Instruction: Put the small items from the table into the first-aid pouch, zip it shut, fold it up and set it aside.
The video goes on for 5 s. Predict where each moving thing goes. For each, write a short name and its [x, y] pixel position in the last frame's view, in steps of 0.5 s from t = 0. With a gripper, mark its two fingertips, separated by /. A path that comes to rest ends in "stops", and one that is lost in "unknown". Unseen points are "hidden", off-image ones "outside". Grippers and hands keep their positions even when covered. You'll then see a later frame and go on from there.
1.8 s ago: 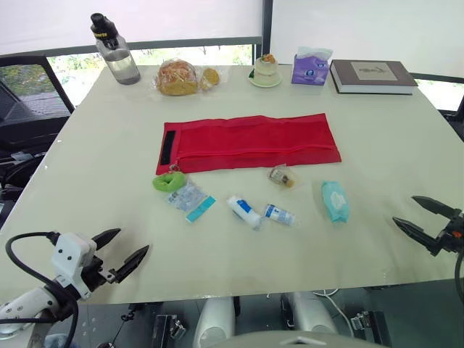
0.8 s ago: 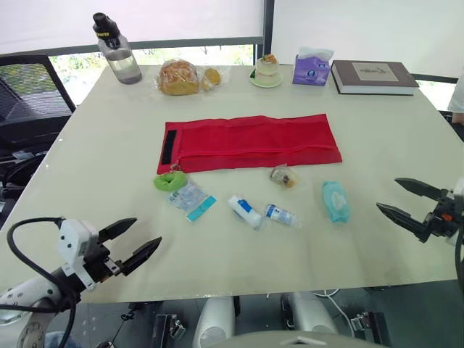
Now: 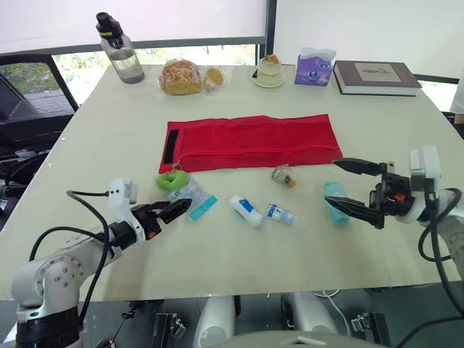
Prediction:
clear packet with teal label: [193, 199] [204, 198] [215, 197] [225, 196] [225, 196] [229, 194] [233, 194] [229, 191] [231, 159] [257, 126] [268, 122]
white gauze roll with blue label: [246, 211] [248, 210] [249, 209] [251, 208] [251, 208] [253, 207] [256, 207] [254, 209] [244, 212] stops
left gripper: [188, 199]/[192, 199] [200, 187]/[204, 187] [213, 175]/[217, 175] [225, 163]/[229, 162] [208, 182]/[211, 182] [218, 183]/[222, 182] [230, 181]/[233, 181] [223, 182]/[226, 184] [220, 153]/[223, 154] [250, 118]/[252, 120] [258, 113]/[260, 115]
right gripper: [331, 161]/[324, 197] [321, 160]/[311, 192] [311, 159]/[298, 186] [300, 159]/[286, 181] [308, 152]/[292, 179] [307, 146]/[292, 180] [304, 146]/[289, 181] [303, 148]/[288, 181] [292, 146]/[276, 172] [270, 128]/[247, 131] [268, 134]/[263, 135]

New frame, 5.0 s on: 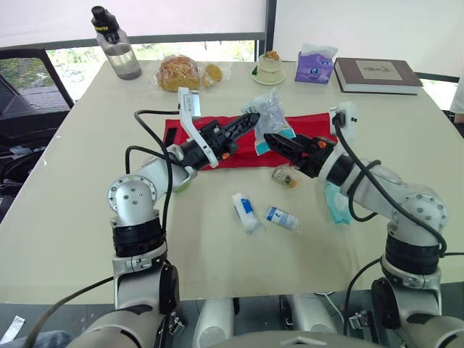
red first-aid pouch: [251, 142] [251, 142] [249, 142] [248, 142] [246, 141] [246, 141] [266, 142] [285, 142] [291, 142] [290, 142] [287, 141]
green ring zipper pull: [173, 183] [173, 183] [172, 183] [170, 183] [169, 183] [170, 183] [183, 184] [199, 186] [206, 187] [208, 190] [209, 191]
clear packet with teal label: [268, 122] [270, 128] [274, 133] [279, 138] [283, 144] [285, 144] [278, 147] [264, 161] [252, 170] [250, 168] [250, 164]
left gripper: [258, 113]/[260, 115] [262, 118]/[264, 120] [230, 125]/[241, 130] [198, 132]/[217, 141] [171, 143]/[195, 154] [179, 150]/[190, 156] [207, 153]/[211, 156] [231, 155]/[233, 157] [238, 157]/[240, 159] stops
right gripper: [268, 134]/[263, 135] [268, 129]/[265, 130] [273, 135]/[270, 136] [277, 140]/[274, 142] [282, 146]/[279, 148] [283, 147]/[281, 148] [277, 150]/[275, 152] [264, 161]/[261, 163] [252, 169]/[249, 171] [250, 165]/[248, 167] [251, 160]/[248, 162]

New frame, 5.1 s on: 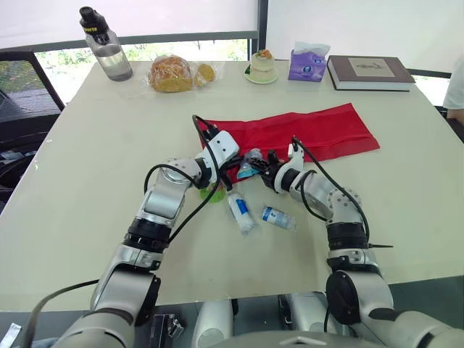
green ring zipper pull: [209, 191] [208, 189] [207, 183] [209, 179] [215, 184] [215, 187] [215, 187] [215, 187] [216, 189] stops
right gripper: [250, 159]/[248, 162] [249, 161]/[247, 163] [248, 164]/[245, 166] [245, 161]/[243, 163] [249, 154]/[247, 156] [247, 148]/[244, 150] [251, 154]/[249, 156] [262, 161]/[259, 163] [261, 159]/[259, 161] [261, 164]/[259, 166] [251, 159]/[249, 161]

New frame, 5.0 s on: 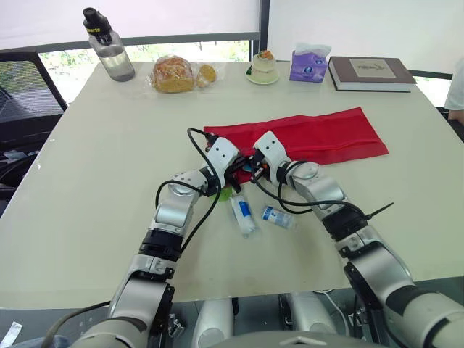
red first-aid pouch: [293, 143] [287, 140] [289, 143] [286, 144] [282, 142] [280, 142] [279, 143] [280, 143] [283, 142] [283, 141] [278, 145]
green ring zipper pull: [218, 190] [218, 191] [217, 193] [215, 194] [216, 195] [215, 196] [213, 196] [215, 197] [218, 198] [218, 199] [211, 200]
clear packet with teal label: [247, 160] [241, 154] [242, 156] [239, 156] [234, 153] [232, 154] [231, 154] [231, 153] [232, 149] [232, 148] [227, 153]
left gripper: [247, 157]/[249, 159] [247, 157]/[249, 159] [245, 158]/[247, 160] [240, 158]/[242, 160] [240, 159]/[242, 161] [238, 159]/[240, 161] [236, 160]/[238, 162] [238, 160]/[240, 162] [244, 161]/[247, 163] [244, 162]/[247, 164] [234, 163]/[236, 166]
right gripper: [251, 159]/[249, 161] [242, 152]/[240, 154] [251, 159]/[249, 161] [241, 162]/[239, 164] [236, 156]/[234, 158] [236, 160]/[234, 162] [238, 166]/[236, 168] [235, 162]/[233, 164] [239, 157]/[237, 159] [243, 156]/[240, 158] [261, 165]/[258, 168]

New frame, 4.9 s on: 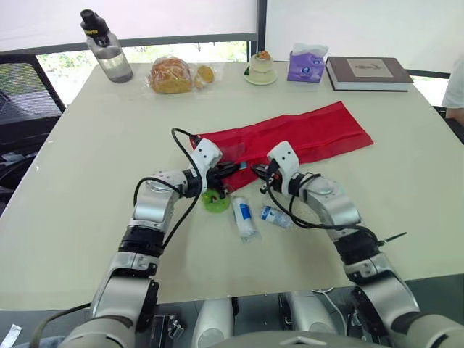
red first-aid pouch: [281, 144] [267, 146] [252, 148] [255, 148] [256, 148] [256, 148] [255, 147] [254, 146] [244, 146] [233, 146] [225, 146]
green ring zipper pull: [215, 201] [195, 196] [178, 194] [180, 193] [181, 192] [181, 192] [181, 192] [181, 191] [175, 189] [169, 187] [162, 186]
clear packet with teal label: [231, 154] [212, 152] [193, 152] [195, 150] [196, 150] [196, 150] [195, 150] [194, 149] [185, 149] [174, 149] [166, 149]
left gripper: [239, 164]/[241, 166] [214, 162]/[216, 164] [191, 162]/[194, 164] [208, 142]/[218, 163] [226, 136]/[241, 158] [241, 144]/[258, 160] [246, 148]/[257, 159] [245, 148]/[249, 152] [236, 149]/[238, 152] [224, 150]/[227, 152] [218, 149]/[220, 151]
right gripper: [253, 167]/[251, 169] [291, 160]/[288, 163] [339, 159]/[324, 182] [343, 154]/[324, 180] [346, 148]/[322, 174] [348, 145]/[322, 170] [348, 146]/[322, 171] [347, 148]/[321, 173] [354, 160]/[339, 194] [365, 170]/[362, 213] [371, 168]/[368, 209]

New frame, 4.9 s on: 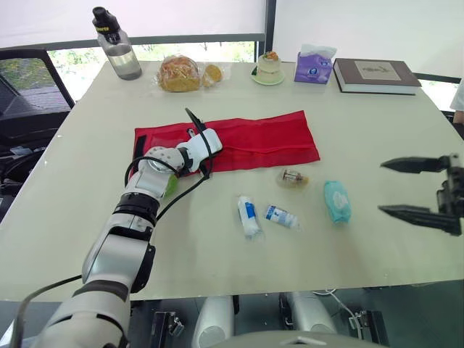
red first-aid pouch: [225, 146] [227, 146] [229, 146] [231, 146] [231, 146] [243, 148] [253, 151] [251, 151] [250, 150] [251, 148] [254, 148]
green ring zipper pull: [162, 186] [163, 186] [164, 185] [165, 185] [165, 185] [175, 191] [186, 200] [190, 203] stops
clear packet with teal label: [166, 149] [168, 149] [170, 149] [172, 149] [172, 149] [184, 153] [195, 158] [195, 161] [194, 159] [197, 156] [200, 155]
white gauze roll with blue label: [249, 217] [248, 216] [247, 216] [246, 215] [251, 197] [268, 179] [275, 170] [273, 163] [269, 158] [266, 155] [262, 152]
left gripper: [218, 149]/[220, 151] [220, 150]/[223, 152] [223, 151]/[225, 153] [226, 152]/[228, 154] [227, 153]/[229, 155] [241, 156]/[243, 158] [254, 158]/[256, 160] [255, 154]/[258, 157] [256, 152]/[259, 154] [259, 153]/[261, 155] [262, 152]/[264, 154]
right gripper: [380, 165]/[378, 207] [337, 180]/[331, 218] [294, 195]/[284, 229] [252, 210]/[237, 239] [254, 196]/[246, 209] [271, 182]/[266, 187] [277, 172]/[273, 176] [272, 162]/[267, 166] [269, 156]/[265, 160] [267, 154]/[263, 158] [263, 150]/[260, 154]

